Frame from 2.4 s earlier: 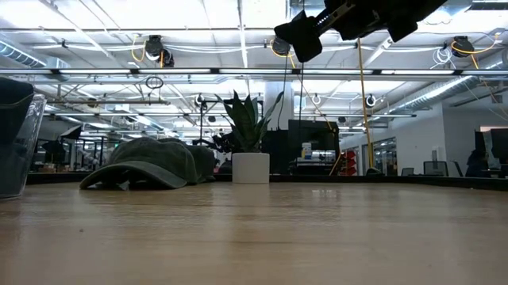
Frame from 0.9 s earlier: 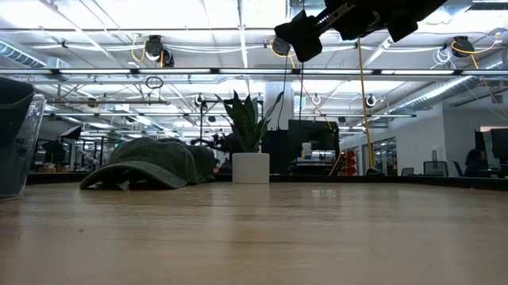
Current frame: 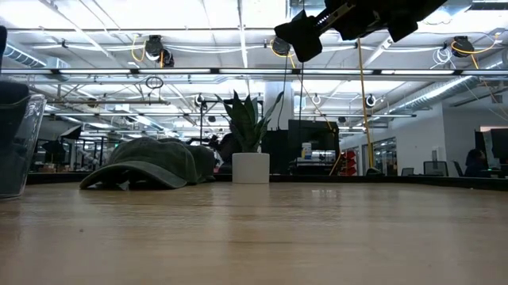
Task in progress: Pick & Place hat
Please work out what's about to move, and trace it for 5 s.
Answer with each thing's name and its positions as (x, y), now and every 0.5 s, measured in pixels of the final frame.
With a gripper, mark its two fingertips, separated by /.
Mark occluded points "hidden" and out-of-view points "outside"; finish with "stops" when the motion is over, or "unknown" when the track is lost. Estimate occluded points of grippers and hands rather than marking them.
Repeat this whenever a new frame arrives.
dark blue cap: (2, 44) (8, 40) (6, 36) (12, 36) (14, 46) (16, 52) stops
robot's left gripper: outside outside outside outside outside outside outside outside outside outside (130, 15)/outside
robot's right gripper: outside/(280, 28) outside/(280, 28) outside/(280, 28) outside/(280, 28) outside/(280, 29) outside/(280, 28) outside/(277, 22) outside/(271, 23) outside outside/(373, 15) outside/(409, 4)

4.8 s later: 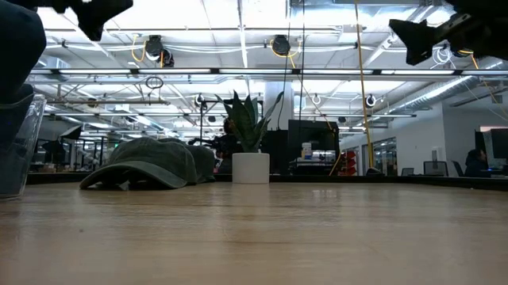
robot's left gripper: (134, 0)/outside (121, 23)/outside (117, 29)/outside (117, 28)/outside (119, 15)/outside outside (174, 71)/(180, 69) (148, 118)/(166, 117) (141, 141)/(167, 142) (144, 148)/(163, 149) (149, 148)/(152, 148)
robot's right gripper: outside/(390, 22) outside outside/(428, 0) outside outside outside outside/(425, 15) outside/(427, 3) stops

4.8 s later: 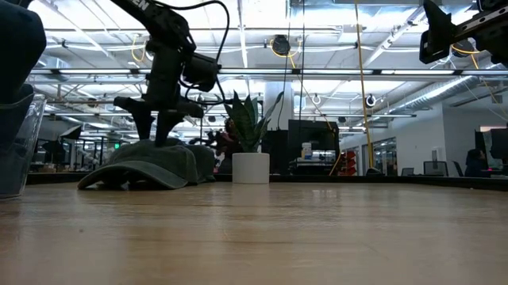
olive green baseball cap: (142, 165) (144, 162) (197, 99) (230, 83) (264, 68) (290, 55) (287, 55) (284, 54) (284, 53) stops
robot's left gripper: (144, 147)/(157, 149) (154, 142)/(154, 143) (196, 72)/(196, 72) outside (274, 16)/(274, 16) (279, 14)/(279, 14) (275, 15)/(276, 15) stops
robot's right gripper: outside/(427, 6) outside/(428, 3) outside/(429, 1) outside (408, 6)/(382, 45) outside/(323, 24) outside/(292, 19) outside/(295, 26) outside/(294, 12) outside outside

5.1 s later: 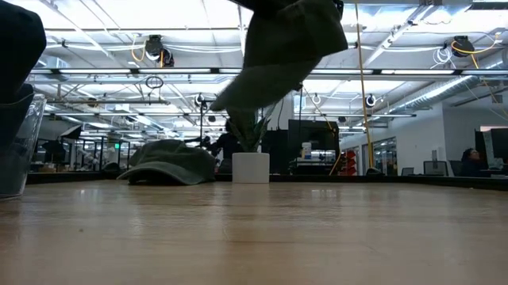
olive green baseball cap: (282, 49) (294, 29) (317, 8) (325, 3) (337, 5) (344, 9) hidden (361, 5) (376, 3) hidden hidden
robot's left gripper: (271, 11)/(273, 11) outside outside outside outside outside outside stops

